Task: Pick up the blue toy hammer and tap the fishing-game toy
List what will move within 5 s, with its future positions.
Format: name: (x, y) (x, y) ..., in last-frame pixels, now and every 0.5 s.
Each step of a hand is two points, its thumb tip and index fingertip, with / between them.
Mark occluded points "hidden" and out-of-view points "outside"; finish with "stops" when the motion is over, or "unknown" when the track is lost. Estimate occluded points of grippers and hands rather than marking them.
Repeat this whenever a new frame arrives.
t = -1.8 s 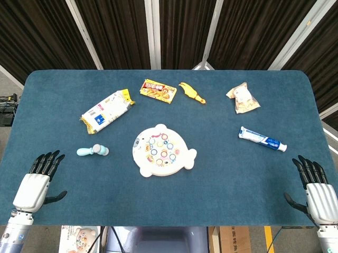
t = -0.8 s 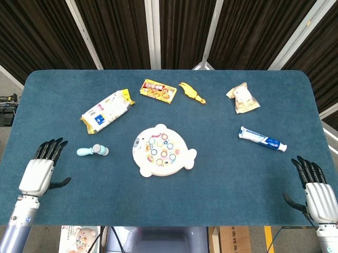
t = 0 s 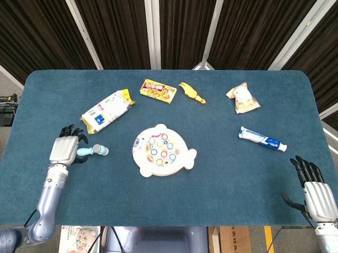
light blue toy hammer: (93, 151) (93, 151) (93, 151) (93, 151) (94, 151) (95, 150) (97, 146) (108, 140) (129, 132) (143, 131) (145, 134)
left hand: (87, 157)/(87, 143) (91, 154)/(91, 146) (93, 154)/(93, 145) (95, 154)/(95, 145) (95, 153)/(95, 145) (96, 152)/(95, 144) (98, 149)/(96, 141) (109, 143)/(107, 134) (129, 136)/(130, 125) (143, 135)/(146, 124) (145, 137)/(148, 127)

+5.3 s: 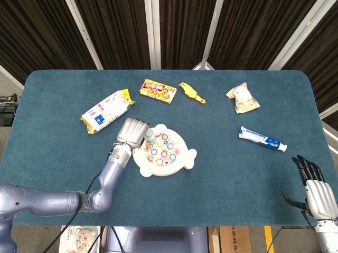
light blue toy hammer: (145, 135) (151, 134) (155, 138) (156, 139) (145, 139) (111, 150) (108, 156) (109, 160) (107, 162) stops
left hand: (145, 138)/(147, 128) (151, 137)/(154, 126) (155, 141)/(158, 130) (155, 142)/(159, 131) (145, 142)/(147, 131) (110, 153)/(112, 143) (108, 160)/(110, 150) (109, 163)/(111, 154) (107, 166)/(110, 155) (104, 169)/(109, 153) (101, 169)/(107, 143)

